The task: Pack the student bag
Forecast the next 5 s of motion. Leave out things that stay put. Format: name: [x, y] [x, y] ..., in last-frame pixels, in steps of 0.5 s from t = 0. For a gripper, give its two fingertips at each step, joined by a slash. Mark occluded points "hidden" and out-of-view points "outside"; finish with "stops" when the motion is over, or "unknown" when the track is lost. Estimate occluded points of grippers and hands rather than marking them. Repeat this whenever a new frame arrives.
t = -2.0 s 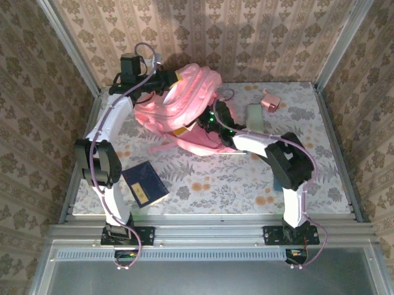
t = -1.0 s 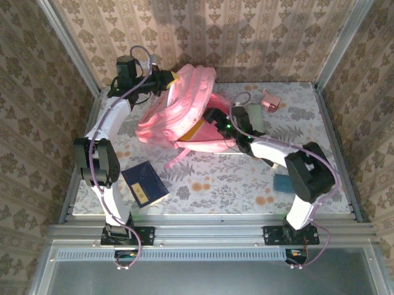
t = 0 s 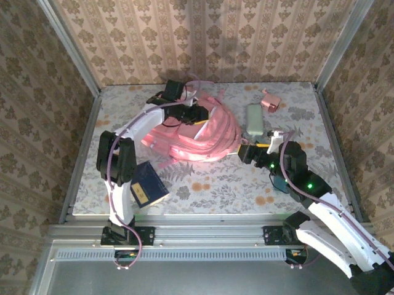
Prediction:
navy book with yellow label: [145, 184] [145, 184] [145, 184] [147, 184] [158, 181] [183, 179] [182, 180] [180, 186] stops
robot's left gripper: [205, 121]/[209, 119] [159, 129]/[169, 122] [126, 190]/[137, 179] [125, 194]/[135, 184] [144, 190]/[152, 184] [169, 186]/[176, 182] [169, 187]/[175, 185] [163, 194]/[170, 191] [167, 196]/[174, 194] stops
robot's right gripper: [240, 146]/[256, 146] [230, 155]/[245, 152] [219, 163]/[233, 158] [217, 163]/[231, 159] [212, 162]/[226, 159] [197, 177]/[208, 173] [193, 184]/[204, 180] [193, 198]/[201, 195] [194, 190]/[204, 189] [188, 193]/[198, 191] [187, 191]/[189, 191]

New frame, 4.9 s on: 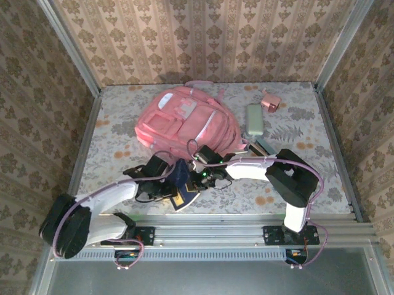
navy book with yellow label: [180, 185] [181, 174] [184, 164] [189, 154] [193, 145] [194, 146] [196, 146] [195, 144] [192, 127] [196, 124] [202, 126]
robot's left gripper: [168, 197]/[175, 195] [150, 183]/[166, 177] [165, 166]/[176, 161] [180, 145]/[184, 143] [186, 143]/[187, 143] [189, 145]/[189, 145] [185, 142]/[185, 142] [186, 141]/[186, 141] [182, 128]/[182, 128] [186, 126]/[186, 125] [188, 128]/[188, 127]
robot's right gripper: [188, 191]/[189, 191] [188, 186]/[190, 186] [195, 161]/[197, 161] [198, 157]/[199, 157] [203, 156]/[203, 156] [204, 156]/[205, 156] [206, 156]/[206, 157] [206, 155]/[208, 156] [208, 144]/[213, 146] [204, 133]/[207, 137] [206, 133]/[207, 134]

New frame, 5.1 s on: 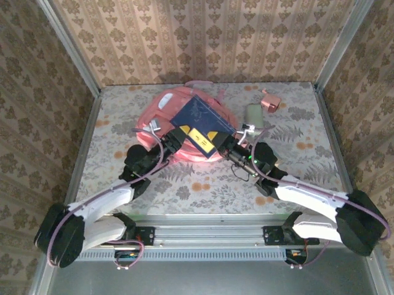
pink backpack: [188, 124] [188, 124] [189, 125] [189, 125] [189, 125] [188, 124] [184, 121] [177, 121] [169, 121] [165, 124] [164, 130]
navy book with yellow label: [203, 126] [249, 133] [253, 142] [256, 147] [255, 147] [247, 142] [227, 132] hidden hidden hidden hidden
robot's left gripper: [187, 130]/[188, 128] [181, 123]/[191, 120] [202, 126]/[209, 125] [212, 124]/[216, 123] [214, 127]/[214, 127] [187, 98]/[188, 98] [186, 95]/[186, 94] [178, 88]/[179, 88] [164, 87]/[164, 86] [145, 92]/[146, 92] [145, 98]/[145, 97]
robot's right gripper: [209, 134]/[210, 134] [252, 140]/[253, 141] [255, 149]/[257, 150] [259, 153]/[260, 154] [257, 153]/[258, 155] [256, 149]/[257, 150] [231, 138]/[232, 139] [196, 125]/[197, 126] [161, 121]/[169, 127] [170, 125]/[186, 128] [204, 141]/[220, 140]

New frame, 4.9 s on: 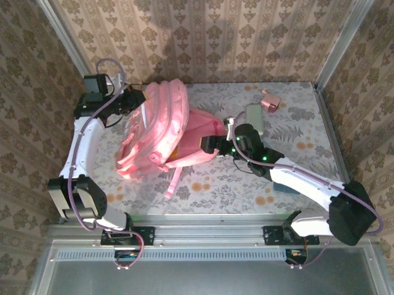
pink backpack: [165, 130] [161, 130] [161, 138] [155, 142] stops
small white notebook: [230, 145] [230, 145] [230, 145] [229, 146] [225, 151] [227, 160] [228, 165] [229, 165] [230, 166] [235, 167] [236, 163]
robot's left gripper: [146, 98]/[146, 98] [143, 98]/[144, 98] [159, 115]/[161, 115] [148, 119]/[157, 121] [164, 121]/[174, 123] [191, 152]/[201, 153] [204, 154]/[214, 155] [212, 149]/[222, 152] [216, 157]/[226, 161] [219, 162]/[228, 164] [217, 163]/[226, 163]
robot's right gripper: [202, 140]/[218, 139] [226, 136]/[243, 138] [230, 133]/[241, 134] [232, 137]/[244, 138] [224, 146]/[237, 146] [224, 163]/[236, 162] [235, 167]/[247, 169] [237, 172]/[248, 178] [238, 169]/[247, 176] [238, 168]/[244, 175] [236, 164]/[238, 166]

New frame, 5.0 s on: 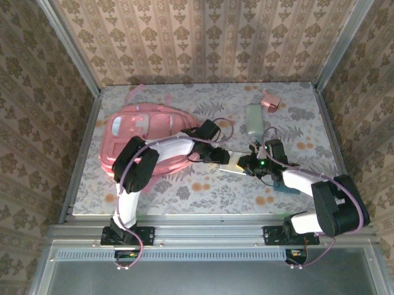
pink backpack: [153, 141] [153, 141] [153, 141] [153, 141] [153, 141] [153, 141] [153, 141] [153, 141] [153, 141] [155, 141] [164, 143]
small white notebook: [236, 163] [232, 151] [227, 144] [224, 142] [221, 137] [219, 134] [221, 137] [226, 145] [229, 150] [230, 152] [238, 154]
robot's left gripper: [217, 162]/[227, 163] [209, 145]/[219, 143] [204, 139]/[211, 136] [213, 141]/[214, 140] [208, 136]/[208, 135] [206, 132]/[206, 131] [209, 136]/[209, 136] [193, 133]/[195, 130] [164, 131]/[172, 126] [175, 135]/[181, 133] [186, 134]/[186, 134]
robot's right gripper: [236, 164]/[238, 166] [237, 152]/[239, 154] [226, 148]/[226, 149] [225, 146]/[226, 147] [228, 141]/[230, 143] [230, 138]/[232, 141] [229, 137]/[230, 139] [232, 142]/[232, 143] [235, 148]/[236, 149] [236, 150]/[237, 151] [243, 152]/[245, 153]

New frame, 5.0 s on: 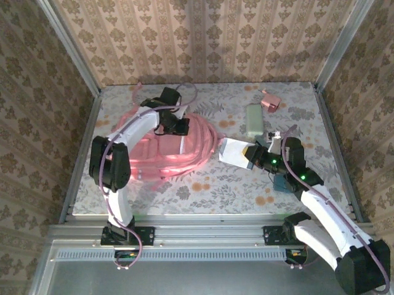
pink backpack: [164, 143] [174, 143] [184, 143] [189, 144] [189, 143] [185, 145] [179, 150] [168, 150] [157, 149] stops
small white notebook: [238, 154] [230, 151] [221, 149] hidden hidden hidden hidden hidden hidden hidden hidden
black and cream stapler: [264, 155] [264, 155] [264, 155] [264, 155] [264, 155] [264, 155] [264, 155] [264, 155] [264, 155] [258, 158] [257, 162]
robot's left gripper: [186, 134]/[187, 134] [180, 120]/[180, 120] [185, 119]/[185, 119] [185, 117]/[185, 117] [180, 116]/[180, 116] [169, 119]/[169, 119] [177, 131]/[177, 131] [166, 138]/[170, 139] [158, 126]/[173, 128] [169, 126]/[184, 129] [168, 127]/[183, 129]
robot's right gripper: [243, 151]/[245, 153] [252, 152]/[254, 153] [231, 146]/[233, 147] [196, 145]/[197, 146] [171, 145]/[182, 151] [199, 140]/[212, 143] [233, 137]/[248, 141] [256, 137]/[273, 146] [260, 140]/[276, 152] [252, 145]/[266, 156] [249, 157]/[268, 164]

